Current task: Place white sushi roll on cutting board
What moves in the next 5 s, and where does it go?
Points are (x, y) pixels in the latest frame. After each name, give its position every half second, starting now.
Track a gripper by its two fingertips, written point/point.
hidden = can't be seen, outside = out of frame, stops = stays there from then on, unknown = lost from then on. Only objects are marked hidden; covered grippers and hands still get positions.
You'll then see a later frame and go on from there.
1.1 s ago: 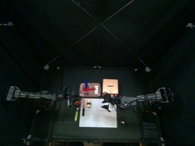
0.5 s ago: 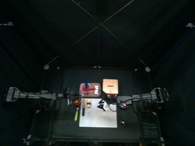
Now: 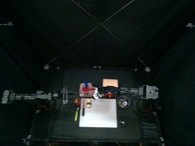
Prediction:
robot's right gripper: (92, 98)/(96, 95) (95, 92)/(99, 89) (92, 93)/(97, 91) (92, 93)/(97, 92) (91, 92)/(96, 91) (90, 91)/(96, 89) (92, 90)/(97, 88) (95, 84)/(100, 83) (92, 81)/(97, 80) (92, 84)/(97, 83) (91, 87)/(97, 86)

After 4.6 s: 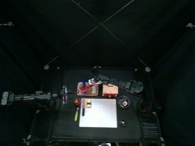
white sushi roll: (94, 89) (94, 89) (94, 89) (94, 89) (94, 89) (94, 89) (96, 89) (100, 88) (105, 105) (104, 112) (102, 114)
robot's left gripper: (77, 92)/(77, 98) (77, 93)/(77, 98) (77, 93)/(77, 98) (77, 93)/(77, 98) (77, 92)/(77, 98) (77, 92)/(77, 98) (77, 92)/(77, 97) (77, 91)/(77, 96) (77, 88)/(78, 93) stops
robot's right gripper: (92, 85)/(97, 84) (91, 87)/(97, 86) (91, 87)/(97, 86) (90, 87)/(96, 87) (90, 88)/(96, 87) (91, 88)/(96, 87) (91, 86)/(96, 85) (96, 85)/(101, 84) (103, 105)/(109, 104) (103, 110)/(108, 110) (99, 111)/(105, 111)

